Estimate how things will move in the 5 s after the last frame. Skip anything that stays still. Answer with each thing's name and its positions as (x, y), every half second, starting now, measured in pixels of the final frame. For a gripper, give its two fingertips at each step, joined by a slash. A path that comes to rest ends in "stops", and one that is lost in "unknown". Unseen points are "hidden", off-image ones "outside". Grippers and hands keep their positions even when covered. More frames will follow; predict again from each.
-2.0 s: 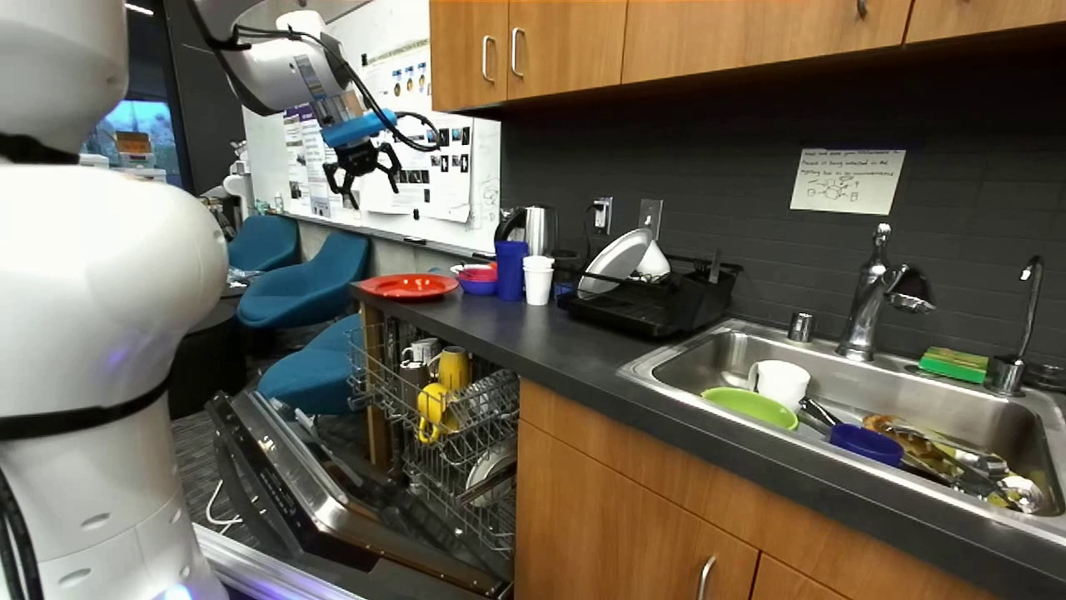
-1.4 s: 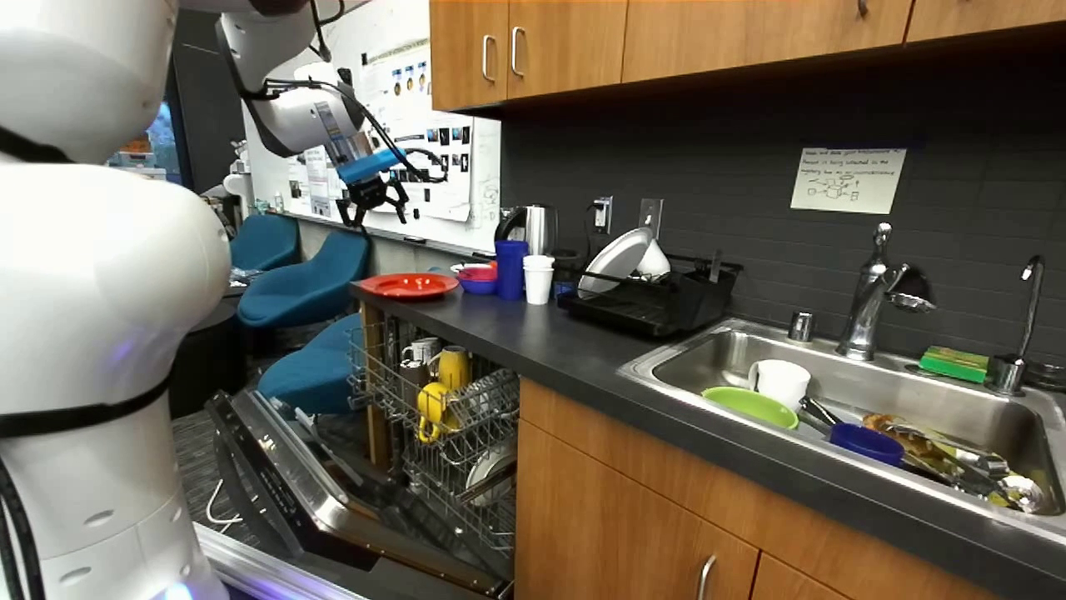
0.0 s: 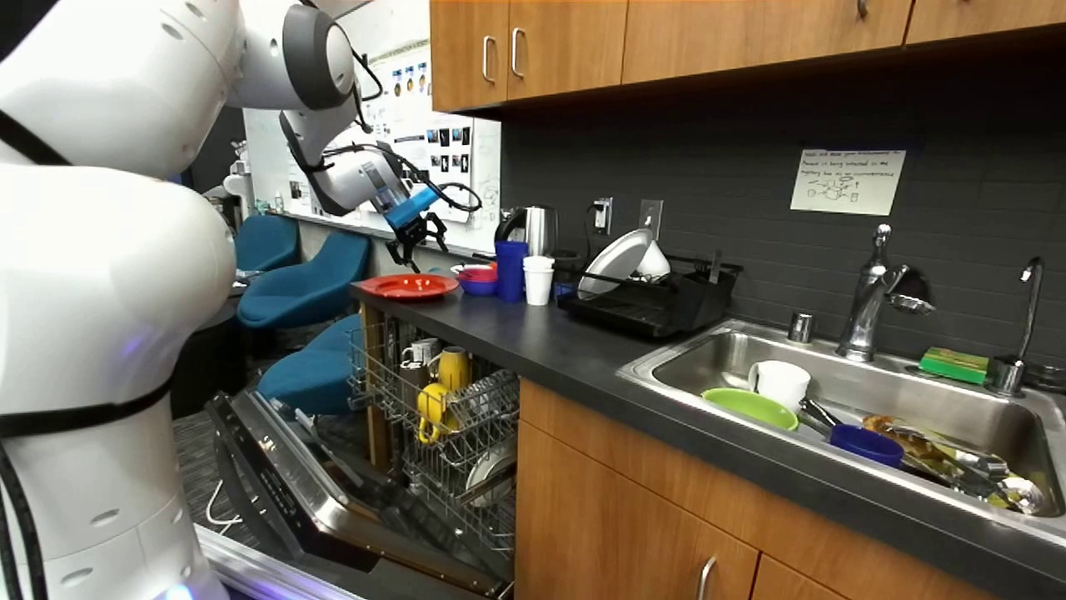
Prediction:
gripper: (445, 251)/(419, 270) (466, 250)/(444, 272) (468, 258)/(455, 272) (464, 266)/(463, 267) (467, 264)/(463, 268) (476, 253)/(459, 269) (480, 254)/(457, 275) (480, 262)/(457, 283) (481, 262)/(459, 283) (482, 273)/(468, 288) (476, 278)/(473, 281)

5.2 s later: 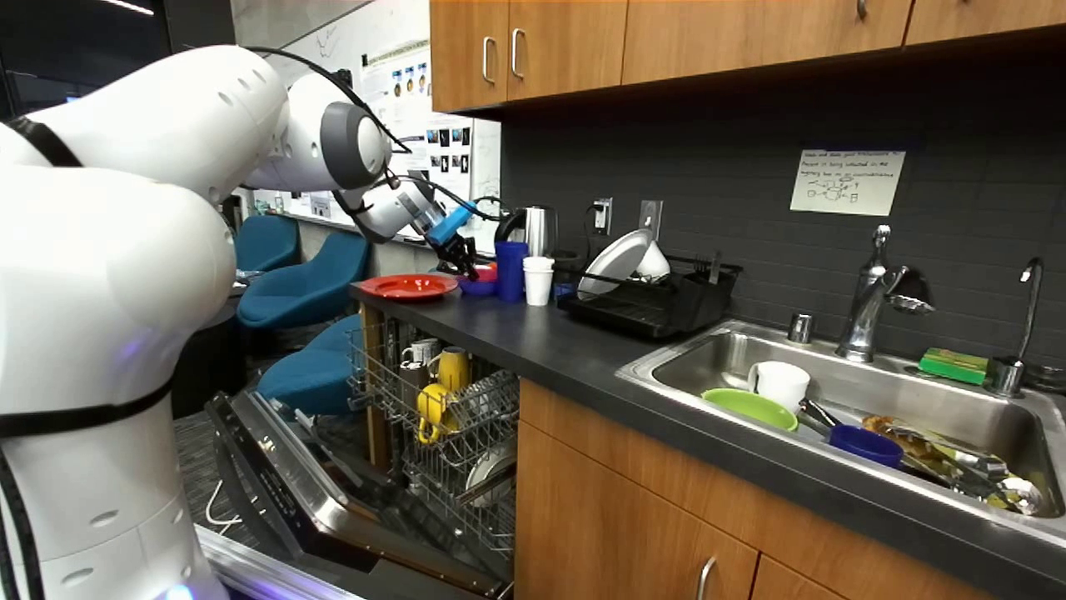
blue-grey plastic utensil: (476, 268) (479, 265) (478, 254) (477, 242) (456, 232) (438, 223) (456, 220) (445, 226) (431, 234) (416, 241) (407, 251)
gripper: (476, 276)/(474, 278) (481, 268)/(479, 269) (489, 244)/(487, 246) (487, 234)/(486, 235) (444, 222)/(443, 224) (446, 213)/(444, 215) (467, 206)/(466, 208) (459, 201)/(457, 202) (436, 205)/(434, 207) (424, 220)/(421, 221) (407, 221)/(404, 222)

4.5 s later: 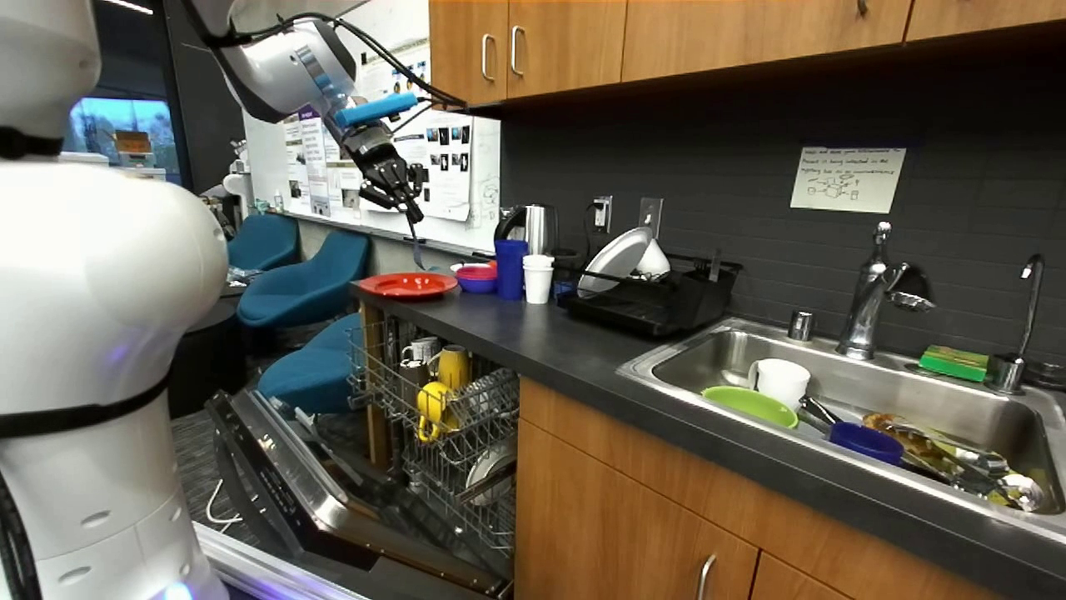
blue-grey plastic utensil: (415, 242) (407, 252) (399, 262) (396, 270) (405, 274) (411, 280) (408, 289) (404, 309) (414, 329) (428, 341) (436, 343)
gripper: (423, 221)/(420, 222) (406, 220)/(403, 221) (397, 229)/(394, 230) (405, 250)/(403, 251) (414, 256)/(412, 257) (416, 249)/(413, 250) (414, 259)/(412, 260) (403, 283)/(400, 284) (416, 310)/(414, 311) (432, 328)/(430, 330) (440, 329)/(437, 331)

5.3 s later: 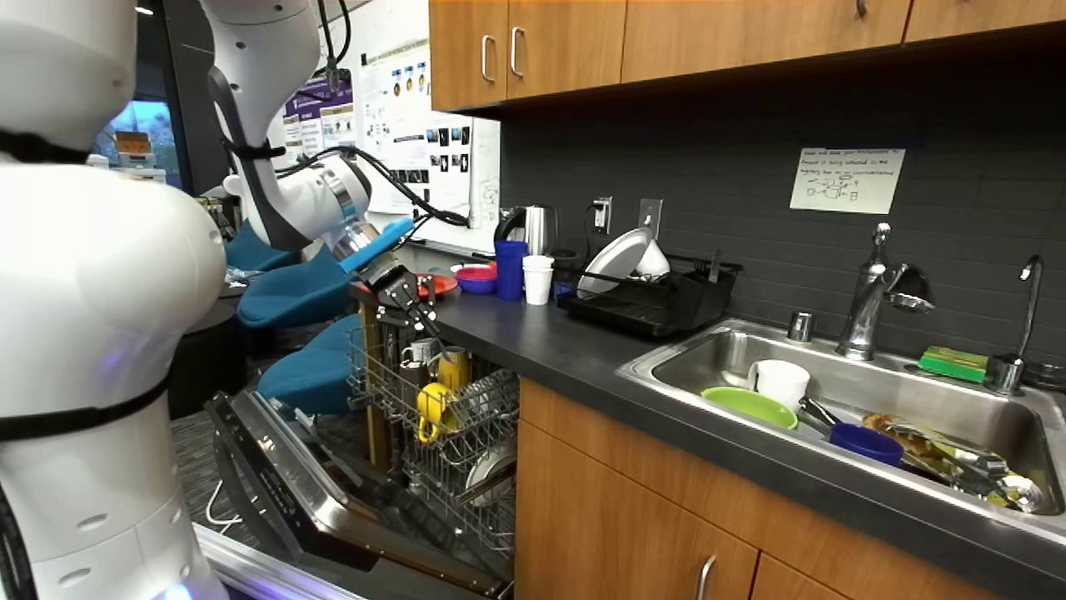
blue-grey plastic utensil: (440, 345) (451, 351) (454, 355) (457, 358) (460, 361) (464, 363) (473, 366) (480, 370) (485, 374) (485, 380) (485, 387)
gripper: (439, 334)/(437, 336) (444, 337)/(442, 340) (444, 346)/(442, 348) (445, 351)/(443, 354) (444, 354)/(442, 356) (451, 358)/(448, 360) (459, 361)/(457, 363) (465, 370)/(463, 372) (477, 373)/(475, 376) (482, 375)/(480, 377) (485, 380)/(483, 382)

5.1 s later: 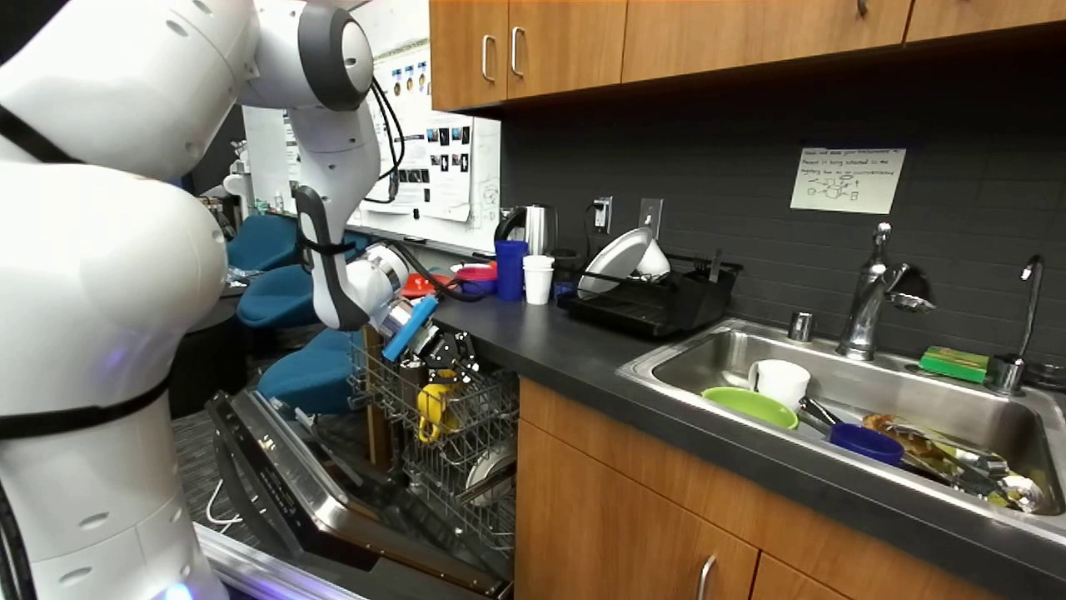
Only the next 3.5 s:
blue-grey plastic utensil: (485, 388) (485, 392) (485, 403) stops
gripper: (485, 380)/(484, 383) (485, 380)/(484, 383) (484, 381)/(483, 384) (486, 381)/(477, 393) (480, 377)/(465, 395) (470, 354)/(453, 370) (462, 347)/(443, 360) (406, 345)/(380, 352)

